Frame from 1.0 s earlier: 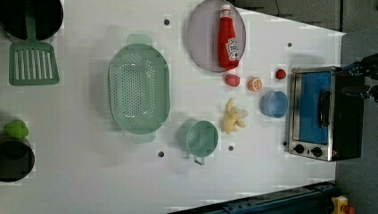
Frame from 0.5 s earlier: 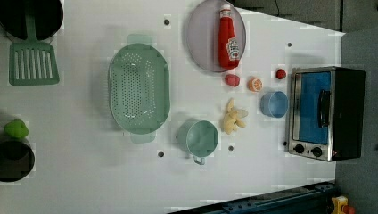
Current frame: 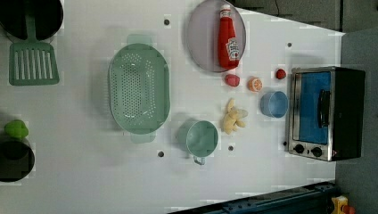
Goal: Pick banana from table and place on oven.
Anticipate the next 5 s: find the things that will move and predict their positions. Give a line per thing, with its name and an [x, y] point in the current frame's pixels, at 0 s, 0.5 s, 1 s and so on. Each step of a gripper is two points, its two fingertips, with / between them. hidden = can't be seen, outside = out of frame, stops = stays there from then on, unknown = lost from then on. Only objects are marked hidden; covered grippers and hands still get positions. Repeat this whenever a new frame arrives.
peeled toy banana: [233, 118] [233, 118] [233, 118] [233, 118] [230, 116] [241, 108] [287, 102] [361, 108] [375, 115] [375, 115] [368, 122]
black robot gripper: outside [272, 108]/[290, 127] [248, 109]/[265, 126] [228, 109]/[245, 124] [219, 122]/[232, 131] [230, 116]/[238, 123] [271, 110]/[281, 119] [348, 117]/[358, 128] [365, 122]/[374, 132] [364, 120]/[372, 130] [358, 129]/[365, 137]

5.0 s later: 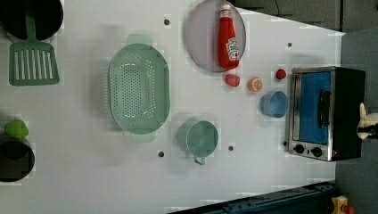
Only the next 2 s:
peeled toy banana: [367, 122] [353, 106] stops
black robot gripper: [358, 129]/[365, 138] [359, 113]/[371, 117] [374, 111]/[376, 121] outside outside

